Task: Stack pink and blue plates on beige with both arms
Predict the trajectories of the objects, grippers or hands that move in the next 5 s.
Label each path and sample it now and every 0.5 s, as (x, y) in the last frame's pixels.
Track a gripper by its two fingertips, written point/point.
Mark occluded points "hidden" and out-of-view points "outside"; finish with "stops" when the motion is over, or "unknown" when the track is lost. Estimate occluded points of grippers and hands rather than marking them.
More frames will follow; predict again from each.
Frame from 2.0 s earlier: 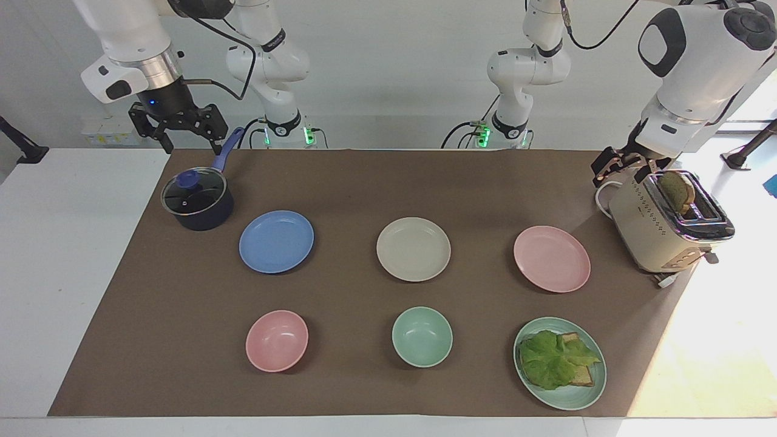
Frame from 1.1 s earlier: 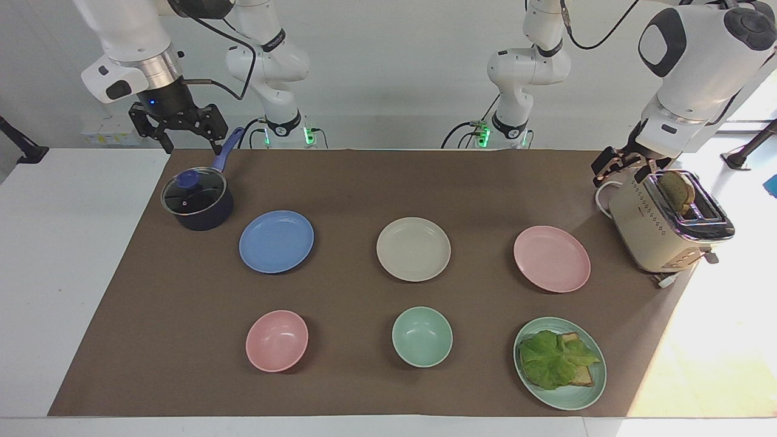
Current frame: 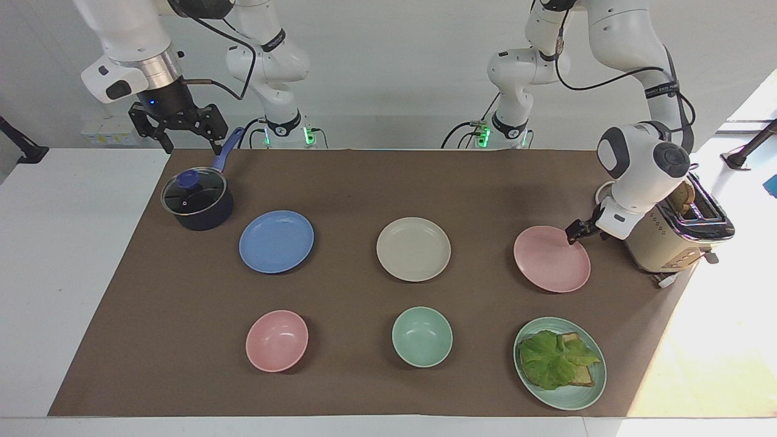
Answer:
pink plate: (551, 259) (550, 257) (546, 246) (539, 241) (486, 234) (421, 236) (414, 245) stops
robot's left gripper: (573, 241)/(603, 236) (565, 246)/(588, 242) (580, 240)/(582, 240) (588, 226)/(589, 226) (511, 223)/(513, 223) (450, 227)/(451, 227) (445, 231)/(464, 228) (530, 216)/(564, 210) (578, 196)/(616, 192) (607, 186)/(645, 180) (605, 185)/(643, 180)
robot's right gripper: (172, 150)/(217, 152) (172, 150)/(217, 152) (171, 150)/(217, 152) (171, 150)/(217, 152) (170, 150)/(215, 152) (170, 150)/(215, 152) (170, 150)/(215, 152) (165, 155)/(210, 157) (174, 183)/(217, 185) (200, 222)/(236, 224) (216, 241)/(250, 243)

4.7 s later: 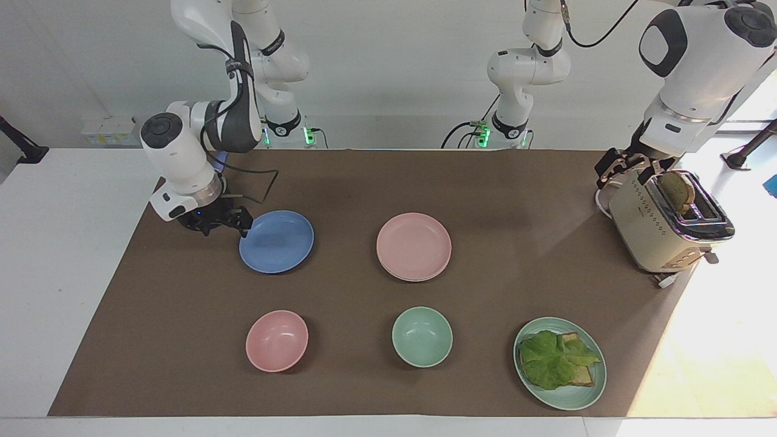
blue plate: (277, 242) (277, 242) (277, 242) (278, 243) (280, 244) (313, 234) (366, 229) (398, 232) (411, 240) (414, 246) (414, 246)
robot's right gripper: (208, 233)/(243, 235) (217, 241)/(250, 242) (234, 242)/(256, 241) (243, 244)/(249, 244) (243, 242)/(244, 242) (271, 234)/(273, 233) (327, 229)/(329, 228) (362, 230)/(363, 230) (378, 243)/(379, 242) (368, 246)/(389, 243) (343, 238)/(377, 236)

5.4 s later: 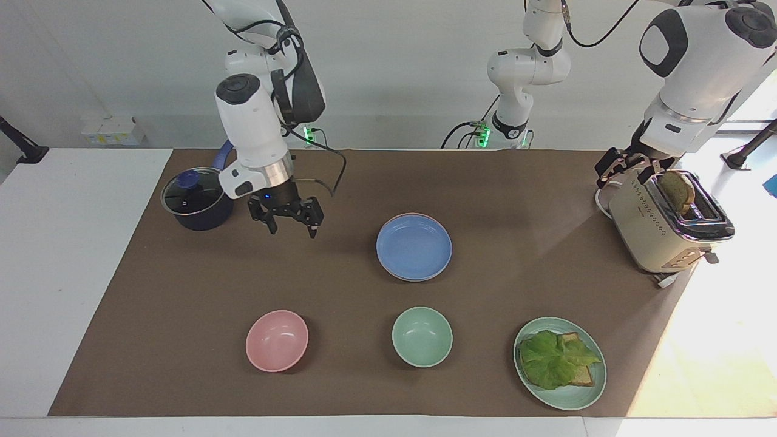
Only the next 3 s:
robot's right gripper: (276, 232)/(312, 235) (195, 198)/(235, 204) (167, 164)/(210, 171) (168, 160)/(212, 167) stops

